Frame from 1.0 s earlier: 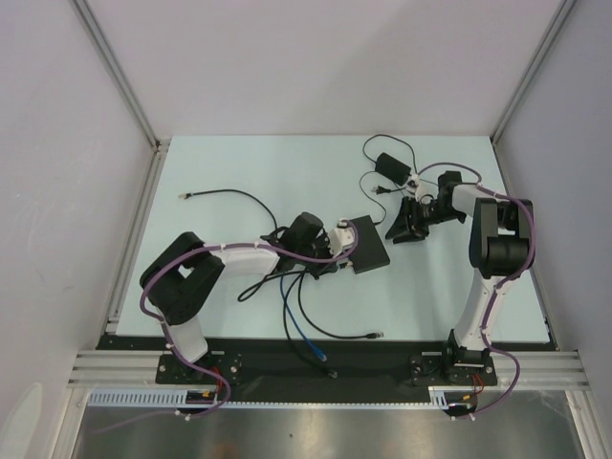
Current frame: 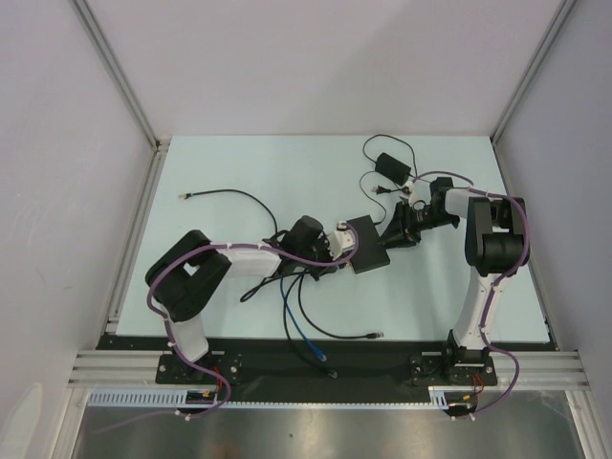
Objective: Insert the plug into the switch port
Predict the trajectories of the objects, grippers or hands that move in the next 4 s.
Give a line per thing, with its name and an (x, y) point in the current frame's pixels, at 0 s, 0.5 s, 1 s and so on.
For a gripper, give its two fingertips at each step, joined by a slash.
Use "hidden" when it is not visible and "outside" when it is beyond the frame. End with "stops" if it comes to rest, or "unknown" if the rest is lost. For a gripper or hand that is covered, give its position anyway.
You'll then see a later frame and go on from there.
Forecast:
black network switch: (364, 245) (364, 245) (363, 245) (361, 245) (361, 244) (359, 238) (353, 223) (353, 212) (353, 212)
blue ethernet cable: (295, 294) (295, 294) (295, 294) (295, 294) (294, 292) (293, 284) (291, 265) (291, 251) (291, 251)
long black ethernet cable: (264, 246) (264, 246) (264, 246) (264, 246) (264, 245) (264, 243) (262, 237) (262, 230) (262, 230)
short black ethernet cable: (300, 308) (300, 308) (300, 307) (300, 307) (300, 305) (297, 296) (293, 279) (293, 266) (293, 266)
short black ethernet cable: (323, 301) (323, 301) (323, 301) (322, 300) (322, 299) (320, 293) (314, 275) (314, 264) (314, 264)
robot's left gripper: (335, 270)/(335, 270) (336, 271)/(336, 271) (335, 270)/(335, 270) (335, 270)/(335, 270) (337, 269)/(337, 269) (331, 258)/(331, 258) (325, 242)/(325, 242) (327, 226)/(329, 232) (314, 172)/(329, 195)
robot's right gripper: (378, 242)/(384, 246) (378, 241)/(383, 246) (378, 241)/(382, 246) (376, 244)/(380, 248) (376, 249)/(380, 252) (375, 246)/(379, 250) (371, 228)/(377, 233) (373, 226)/(380, 232) (399, 196)/(414, 200)

